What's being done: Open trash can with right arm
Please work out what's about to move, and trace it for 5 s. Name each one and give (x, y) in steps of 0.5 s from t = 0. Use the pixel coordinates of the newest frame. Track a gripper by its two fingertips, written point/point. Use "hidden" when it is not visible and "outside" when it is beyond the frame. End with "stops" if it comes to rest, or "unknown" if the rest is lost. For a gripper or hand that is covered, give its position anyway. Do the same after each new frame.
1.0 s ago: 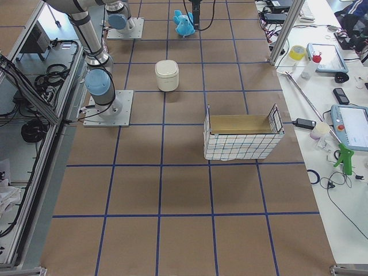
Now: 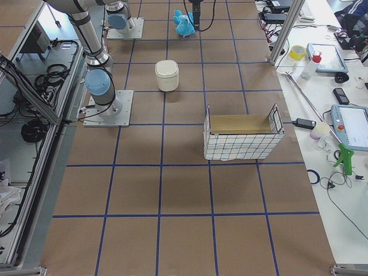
cream trash can lid: (167, 67) (167, 67) (167, 67) (167, 67) (167, 67) (166, 66) (166, 62) (165, 57) stops
black robot gripper: (195, 29)/(198, 29) (194, 31)/(196, 31) (185, 43)/(187, 43) (175, 56)/(177, 57) (165, 70)/(167, 70) (168, 69)/(169, 70) (175, 51)/(177, 51) (182, 33)/(184, 33) (184, 32)/(186, 32) (186, 31)/(188, 32) (187, 31)/(189, 31)

